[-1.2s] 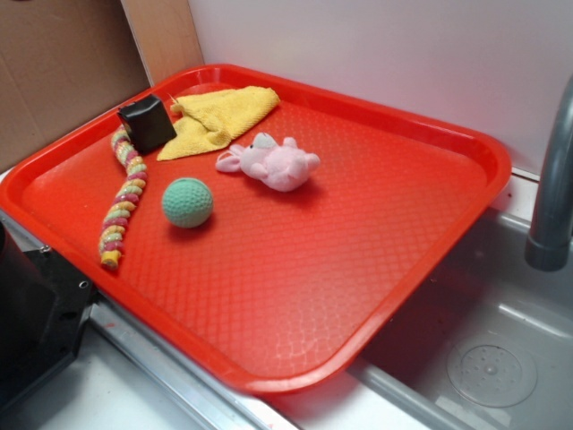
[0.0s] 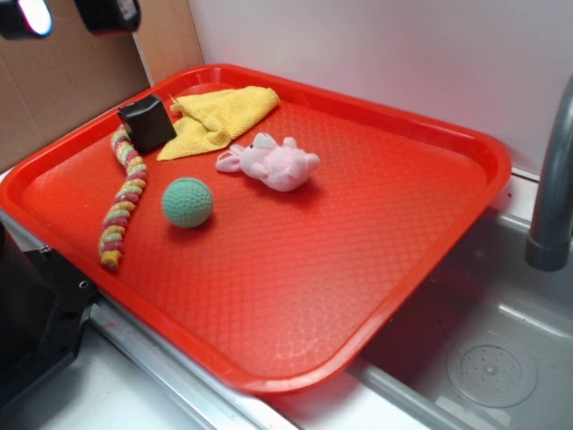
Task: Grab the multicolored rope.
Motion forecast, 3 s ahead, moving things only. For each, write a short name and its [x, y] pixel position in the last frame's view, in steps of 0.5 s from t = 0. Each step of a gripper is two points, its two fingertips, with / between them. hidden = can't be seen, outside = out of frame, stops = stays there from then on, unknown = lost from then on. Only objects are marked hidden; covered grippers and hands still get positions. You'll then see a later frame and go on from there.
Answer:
multicolored rope: [131, 180] [133, 178] [135, 176] [137, 174] [140, 170] [123, 152] [116, 94]
black box: [147, 124] [148, 123] [150, 122] [152, 122] [159, 121] [163, 124] [180, 135]
robot's right gripper: [53, 52]/[122, 48] [106, 122]/[170, 110] [126, 172]/[186, 160] [132, 185]/[185, 173] [145, 184]/[173, 178] [138, 158]/[163, 155] [133, 71]/[159, 71]

